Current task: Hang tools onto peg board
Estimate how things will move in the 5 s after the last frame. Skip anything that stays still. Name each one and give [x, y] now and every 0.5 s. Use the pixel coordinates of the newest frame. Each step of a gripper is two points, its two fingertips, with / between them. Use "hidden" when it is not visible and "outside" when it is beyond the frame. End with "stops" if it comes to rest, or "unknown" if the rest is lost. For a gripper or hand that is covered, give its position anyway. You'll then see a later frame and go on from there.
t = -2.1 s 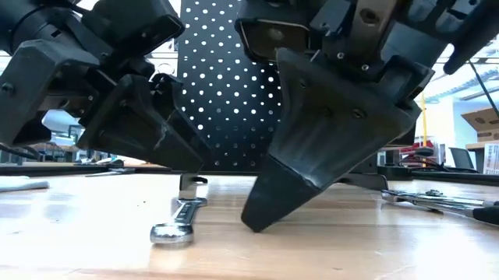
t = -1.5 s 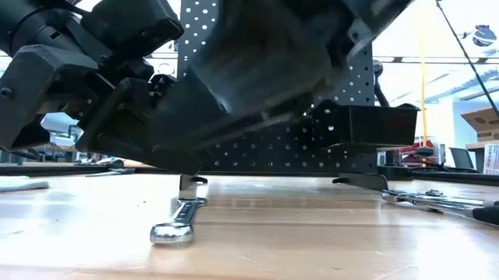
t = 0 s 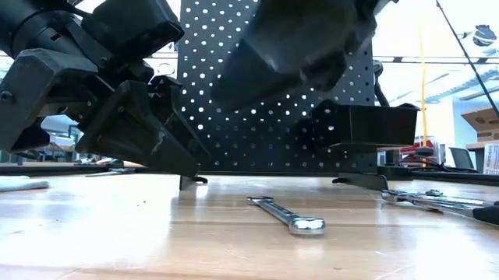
silver combination wrench: [287, 215] [295, 214] [303, 213] [306, 209] [296, 213] [271, 235] [271, 235] [271, 235] [271, 235] [265, 232] [234, 218]
left gripper: [195, 173]/[208, 159] [195, 173]/[208, 160] [195, 173]/[208, 160] [195, 173]/[208, 160] [195, 174]/[208, 161] [192, 177]/[205, 163] [182, 171]/[201, 159] [172, 165]/[197, 155] [165, 161]/[195, 151] [171, 160]/[198, 150] [170, 161]/[198, 151]
right gripper: [217, 106]/[226, 104] [245, 151]/[254, 147] [274, 195]/[282, 190] [295, 211]/[300, 205] [288, 215]/[293, 209] [253, 168]/[260, 165] [283, 170]/[287, 166] [314, 172]/[313, 168] [344, 184]/[339, 178] [364, 227]/[356, 217] [334, 236]/[329, 228]

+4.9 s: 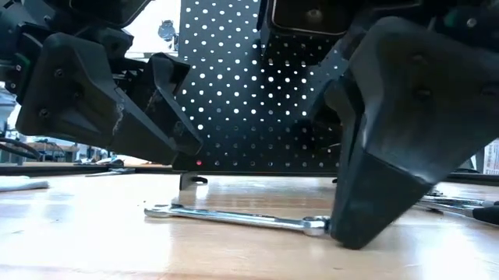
silver combination wrench: [239, 219] [215, 211] [215, 211] [215, 210] [215, 210] [209, 203] [196, 212] [189, 215] [193, 207] [184, 202] [182, 203]
left gripper: [171, 160]/[198, 151] [169, 163]/[196, 152] [166, 169]/[193, 157] [165, 170]/[193, 158] [165, 170]/[193, 158] [165, 170]/[193, 158] [137, 159]/[172, 149] [103, 171]/[146, 160] [89, 183]/[134, 170] [67, 192]/[122, 177] [112, 190]/[154, 166]
right gripper: [349, 244]/[343, 235] [274, 204]/[275, 198] [296, 208]/[296, 203] [288, 192]/[289, 187] [288, 192]/[289, 187] [296, 203]/[295, 199] [303, 210]/[301, 205] [284, 195]/[284, 191] [277, 205]/[277, 201] [270, 206]/[271, 201] [269, 206]/[270, 201]

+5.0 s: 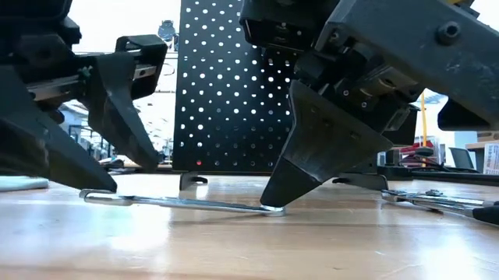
silver combination wrench: [182, 203] [181, 202] [181, 203] [179, 203] [190, 194] [201, 185] [209, 178] [221, 172] [221, 171] [219, 175] [219, 177]
left gripper: [112, 190]/[154, 166] [100, 222]/[149, 189] [80, 215]/[142, 180] [100, 234]/[159, 194] [123, 211]/[167, 181] [147, 188]/[175, 168] [165, 170]/[182, 157] [184, 153]/[196, 142] [186, 152]/[196, 142] [179, 158]/[189, 148] [177, 161]/[188, 150]
right gripper: [269, 206]/[270, 201] [269, 206]/[270, 201] [269, 206]/[270, 201] [266, 205]/[267, 201] [268, 202]/[269, 198] [270, 199]/[271, 195] [270, 195]/[271, 191] [200, 113]/[211, 114] [218, 148]/[232, 148] [190, 154]/[211, 155] [182, 173]/[204, 167]

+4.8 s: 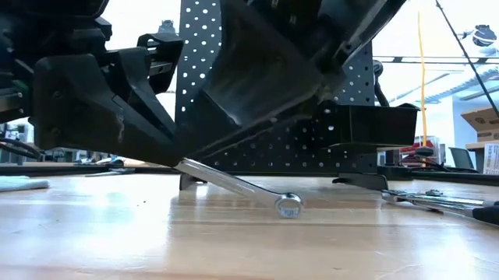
left gripper: [175, 162]/[185, 151] [181, 159]/[192, 149] [181, 159]/[193, 148] [105, 30]/[152, 40] outside outside outside outside outside outside outside
right gripper: [173, 157]/[198, 159] [194, 197]/[212, 180] [196, 193]/[204, 181] [194, 190]/[203, 179] outside outside outside outside outside outside outside

